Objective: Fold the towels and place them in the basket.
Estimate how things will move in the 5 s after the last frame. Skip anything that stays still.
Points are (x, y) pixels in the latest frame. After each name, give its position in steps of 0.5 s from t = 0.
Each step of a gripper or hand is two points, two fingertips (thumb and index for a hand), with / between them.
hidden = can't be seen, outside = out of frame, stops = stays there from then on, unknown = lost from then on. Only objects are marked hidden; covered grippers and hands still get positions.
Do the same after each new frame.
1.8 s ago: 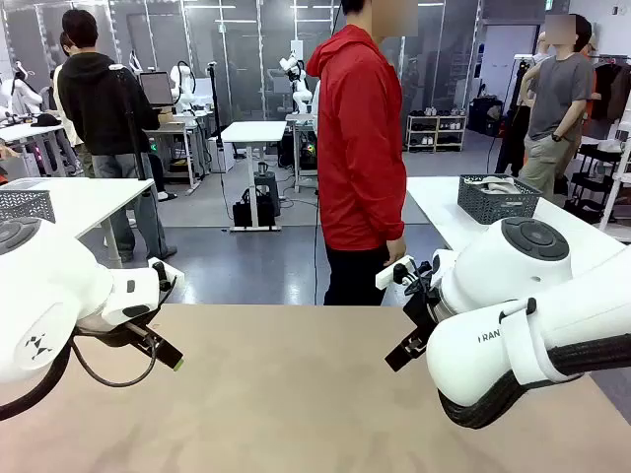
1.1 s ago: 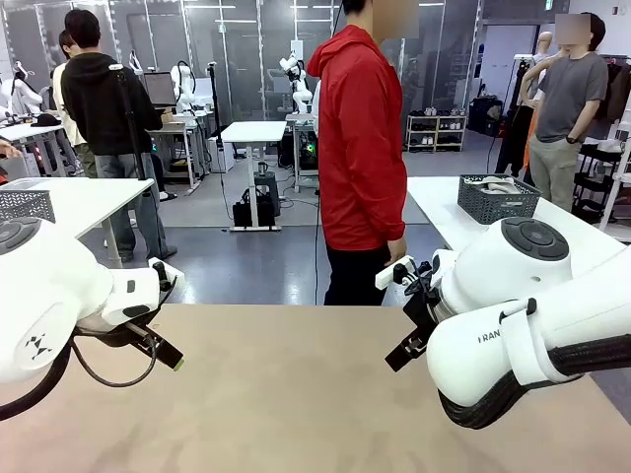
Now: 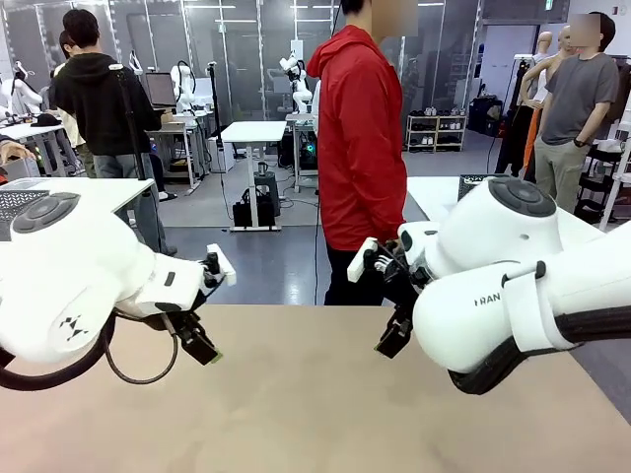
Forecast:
hand on the left: (401, 259)/(387, 265) outside outside outside outside (400, 259)/(386, 265) (401, 260)/(387, 265) (401, 258)/(387, 263) (397, 253)/(384, 258) (402, 240)/(390, 245) (423, 228)/(412, 234)
robot's left gripper: (217, 355)/(198, 321) (221, 360)/(224, 318) (210, 367)/(219, 324) (211, 370)/(220, 327) (211, 369)/(220, 326) (179, 291)/(189, 255) (107, 205)/(126, 177) (72, 192)/(95, 167) (68, 191)/(91, 167) (58, 183)/(81, 160) (21, 144)/(50, 132)
robot's right gripper: (399, 313)/(379, 350) (375, 318)/(373, 363) (373, 331)/(377, 376) (374, 326)/(378, 370) (374, 329)/(379, 373) (430, 274)/(441, 310) (545, 186)/(560, 220) (588, 172)/(615, 201) (588, 165)/(617, 193) (598, 161)/(628, 188) outside

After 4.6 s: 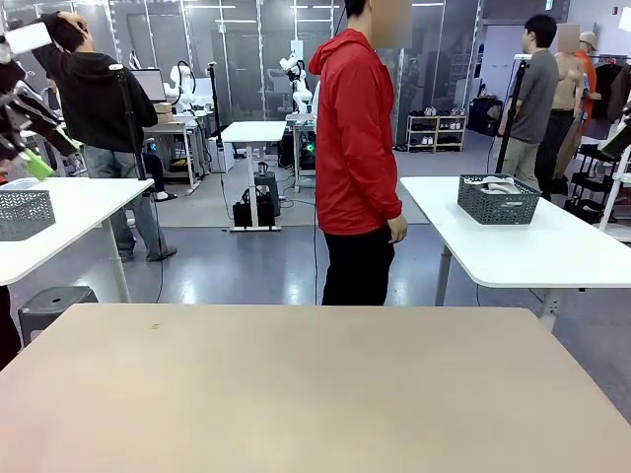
dark gray perforated basket: (499, 199) (499, 199) (499, 199) (492, 196) (481, 190) (469, 184) (480, 155) (491, 126) (496, 126) (486, 175) (517, 222)
gray towel: (496, 185) (496, 185) (496, 185) (489, 184) (478, 181) (467, 178) (459, 173) (450, 167) (436, 181) hidden hidden
gray towel: (500, 188) (500, 188) (500, 188) (493, 187) (482, 185) (471, 183) (470, 182) (470, 181) (469, 185) hidden hidden
hand on the left: (403, 237)/(391, 242) (428, 226)/(418, 232) (453, 214)/(444, 222) (468, 201)/(463, 209) (477, 187)/(476, 195) (486, 173)/(490, 181) (488, 142)/(497, 153) (490, 110)/(503, 125) (492, 104)/(508, 120) (502, 154)/(513, 168) (507, 211)/(511, 222)
robot's left gripper: (48, 175)/(73, 154) (18, 139)/(47, 128) (9, 129)/(39, 121) stops
robot's right gripper: (604, 157)/outside outside outside stops

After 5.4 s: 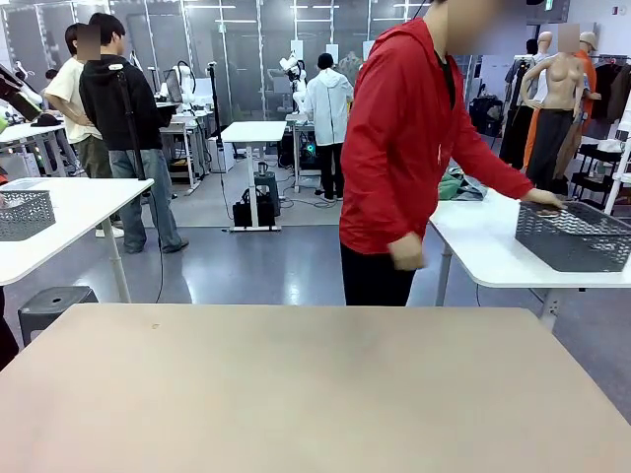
green towel: (440, 186) (440, 186) (440, 186) (442, 182) (445, 172) (433, 182) (417, 202) (459, 175) (492, 184) (477, 211) (466, 213)
hand on the left: (423, 260)/(415, 269) (367, 261)/(357, 268) (421, 252)/(409, 260) (446, 225)/(438, 234) (454, 185)/(451, 195) (451, 180)/(449, 191) (444, 200)/(441, 210) (493, 148)/(494, 156) (502, 157)/(505, 165) (460, 204)/(459, 213) (465, 202)/(465, 210)
hand on the right: (550, 205)/(566, 208) (557, 177)/(552, 192) (462, 169)/(464, 176) (439, 164)/(444, 168) (447, 139)/(452, 137) (437, 145)/(442, 141) (424, 163)/(429, 159) (459, 130)/(464, 127) (465, 145)/(470, 145) outside outside
robot's right gripper: outside outside outside (629, 102)/outside stops

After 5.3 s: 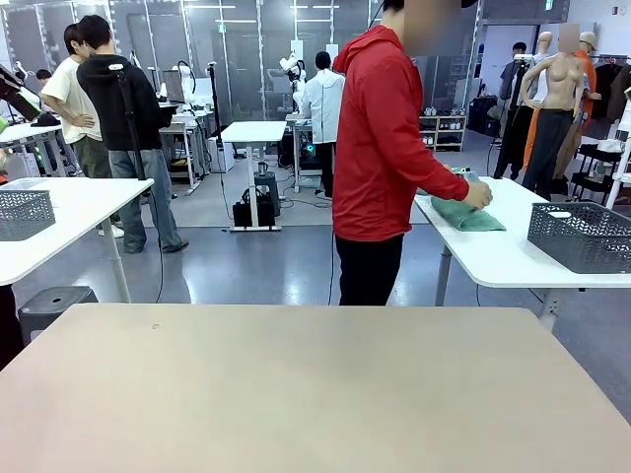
green towel: (466, 210) (471, 213) (475, 211) (405, 221) (335, 231) (284, 285) (266, 348) (276, 381) (278, 388) stops
hand on the left: (488, 190)/(490, 199) (496, 196)/(498, 204) (469, 193)/(472, 201) (376, 185)/(376, 194) (284, 177)/(280, 186) (223, 188)/(213, 198) (206, 233)/(192, 244) (219, 306)/(212, 321) (225, 293)/(220, 305) (241, 298)/(234, 308) (270, 301)/(263, 310)
hand on the right: (450, 169)/(456, 173) outside (466, 181)/(474, 181) (432, 184)/(434, 189) (397, 186)/(395, 197) (380, 210)/(375, 223) (370, 255)/(368, 269) (356, 313)/(360, 326) (381, 297)/(400, 310) (398, 269)/(411, 278) (407, 247)/(416, 255)

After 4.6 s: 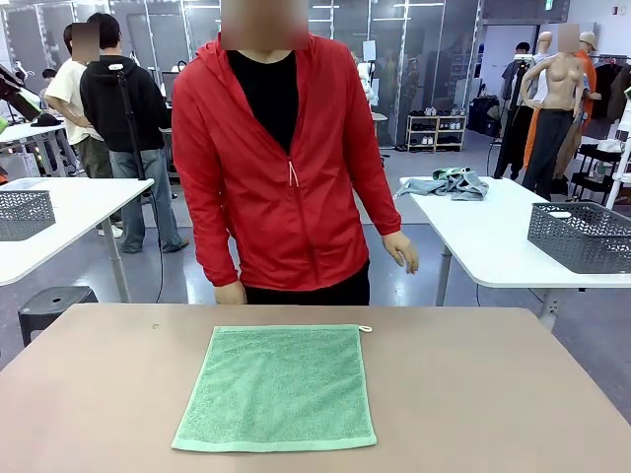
gray towel: (433, 185) (433, 185) (433, 185) hidden hidden (433, 185) (443, 191) (446, 192) (443, 200) (447, 206) (465, 211)
hand on the left: (245, 302)/(238, 310) (277, 301)/(269, 310) (345, 280)/(336, 288) (391, 266)/(379, 273) (414, 245)/(404, 253) (436, 203)/(433, 212) (449, 168)/(450, 175) (464, 154)/(466, 161) (467, 169)/(466, 179) (477, 181)/(477, 190) (473, 193)/(472, 202)
hand on the right: (400, 264)/(411, 272) (408, 243)/(417, 250) (429, 210)/(438, 213) (430, 189)/(439, 189) (421, 175)/(430, 173) (430, 161)/(439, 159) (441, 155)/(451, 155) (433, 149)/(441, 149) outside outside outside
robot's left gripper: (8, 133)/(41, 121) (9, 133)/(42, 122) (76, 155)/(99, 138) (146, 244)/(163, 221) (141, 320)/(155, 292) (127, 345)/(139, 314) (132, 345)/(144, 313) (172, 390)/(185, 351) (166, 440)/(181, 395) (166, 466)/(185, 418) (166, 467)/(184, 419)
robot's right gripper: (625, 104)/outside (625, 104)/outside (551, 122)/(581, 141) (458, 223)/(469, 257) (422, 330)/(428, 372) (415, 351)/(420, 392) (416, 349)/(421, 390) (394, 375)/(398, 421) (375, 410)/(377, 461) (367, 430)/outside (367, 429)/outside

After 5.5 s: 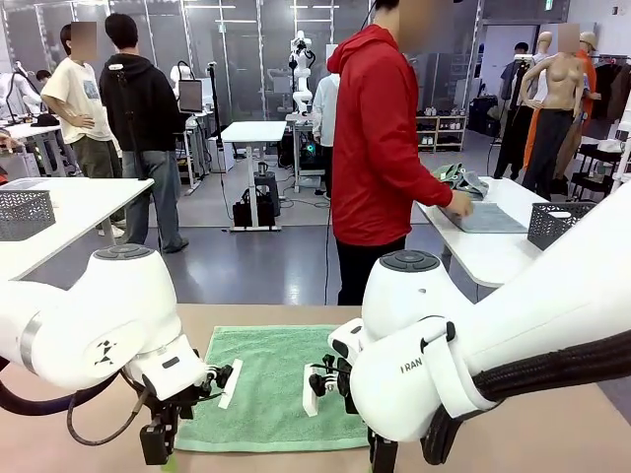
gray towel: (483, 217) (474, 215) (468, 212) (469, 213) (471, 216) (469, 215) (461, 205) (456, 197) (459, 204) (460, 211) (460, 211)
hand on the left: (470, 206)/(467, 215) (470, 201)/(468, 210) (484, 197)/(483, 206) (502, 205)/(501, 213) (499, 213)/(497, 222) (470, 215)/(466, 225) (424, 223)/(416, 233) (404, 248)/(391, 255) (397, 253)/(385, 261) (404, 248)/(394, 256) (442, 226)/(436, 235)
hand on the right: outside outside (436, 168)/(442, 171) outside outside (451, 189)/(458, 193) (443, 184)/(453, 187) (448, 173)/(458, 177) (462, 194)/(470, 197) (463, 210)/(475, 210) (458, 205)/(472, 205)
robot's left gripper: (171, 469)/(189, 421) (174, 471)/(192, 423) (174, 469)/(191, 425) (174, 465)/(188, 429) (175, 457)/(186, 431) (176, 454)/(186, 431) (180, 444)/(181, 442) (180, 445)/(181, 441) (180, 445)/(182, 441) (183, 437)/(184, 434) (191, 391)/(192, 388)
robot's right gripper: (369, 427)/outside (370, 429)/outside (368, 431)/outside (368, 435)/outside (367, 439)/(370, 469) (367, 440)/(368, 461) (368, 446)/(368, 448) (368, 445)/(368, 448) (368, 445)/(368, 448) (365, 440)/(365, 443) (352, 397)/(352, 400)

